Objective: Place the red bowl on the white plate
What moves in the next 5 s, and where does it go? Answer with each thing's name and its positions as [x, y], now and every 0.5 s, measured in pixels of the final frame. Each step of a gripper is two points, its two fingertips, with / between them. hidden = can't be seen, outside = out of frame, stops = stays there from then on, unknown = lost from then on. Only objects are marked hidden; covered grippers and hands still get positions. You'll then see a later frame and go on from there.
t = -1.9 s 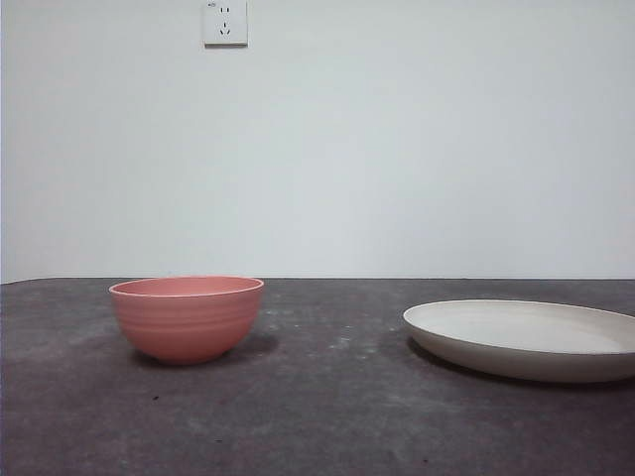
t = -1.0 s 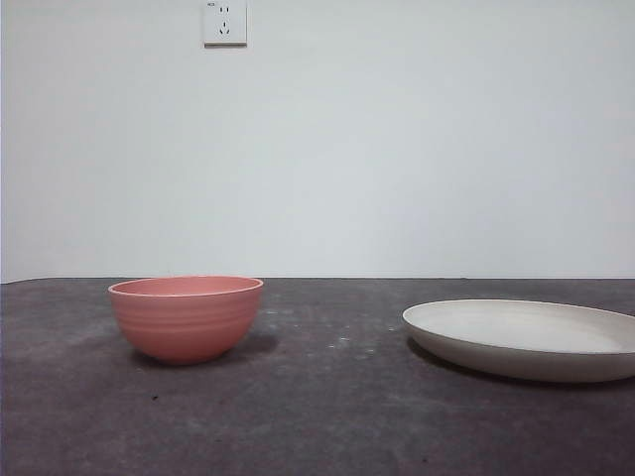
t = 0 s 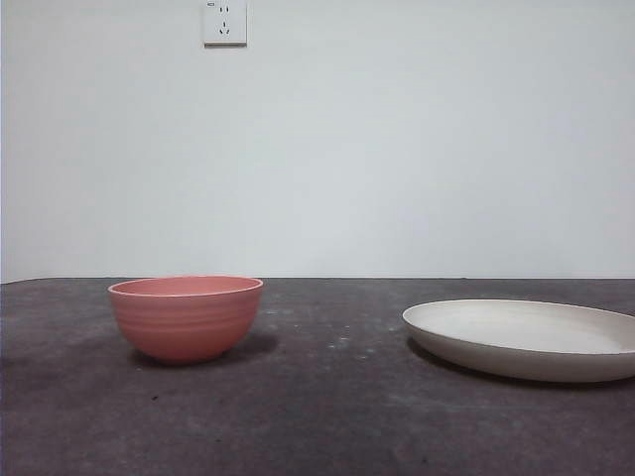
red bowl: [186, 318] [186, 318] [186, 318] [186, 318] [186, 318] [186, 318] [184, 318] [192, 310] [263, 229] [367, 161] [469, 208]
left gripper: outside outside [0, 73]/[20, 41] [13, 91]/[69, 60] [62, 183]/[142, 155] [82, 266]/[157, 249] [103, 309]/[149, 303] [126, 294]/[142, 294] [196, 217]/[211, 216] [302, 168]/[313, 162] [402, 217]/[411, 211]

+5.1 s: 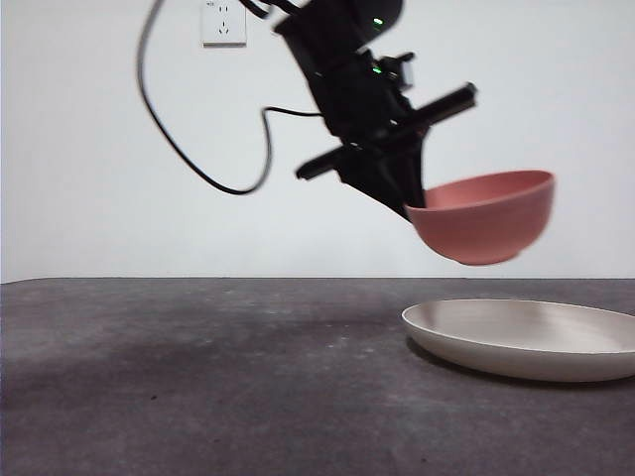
red bowl: [481, 216] [503, 281] [517, 310] [522, 313] [522, 313] [522, 313] [522, 313] [522, 313] [522, 313] [519, 313] [513, 308]
left gripper: [415, 225]/[424, 219] [433, 282]/[442, 277] [431, 308]/[464, 298] [396, 162]/[441, 142] [304, 30]/[346, 19] [222, 46]/[260, 3] outside outside outside outside outside
right gripper: outside outside outside outside outside outside outside outside [621, 285]/[633, 298] [618, 314]/[633, 329] [621, 328]/[633, 333]

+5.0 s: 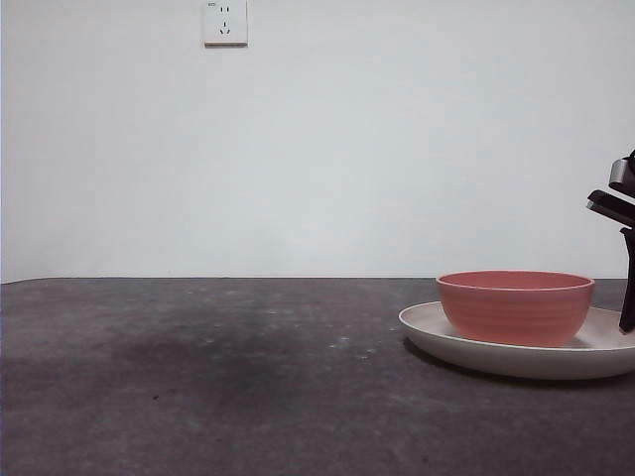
red bowl: [515, 311] [471, 229] [339, 225] [300, 303] [302, 313] stops
white plate: [524, 338] [483, 255] [347, 255] [309, 335] [310, 341] stops
right gripper: [623, 331]/[633, 336] [580, 247]/[591, 250] [451, 249]/[460, 252] [411, 321]/[425, 327] [412, 280]/[440, 299] [452, 118]/[488, 144] [528, 32]/[564, 58] [549, 0]/[585, 14] [543, 0]/[579, 4] stops

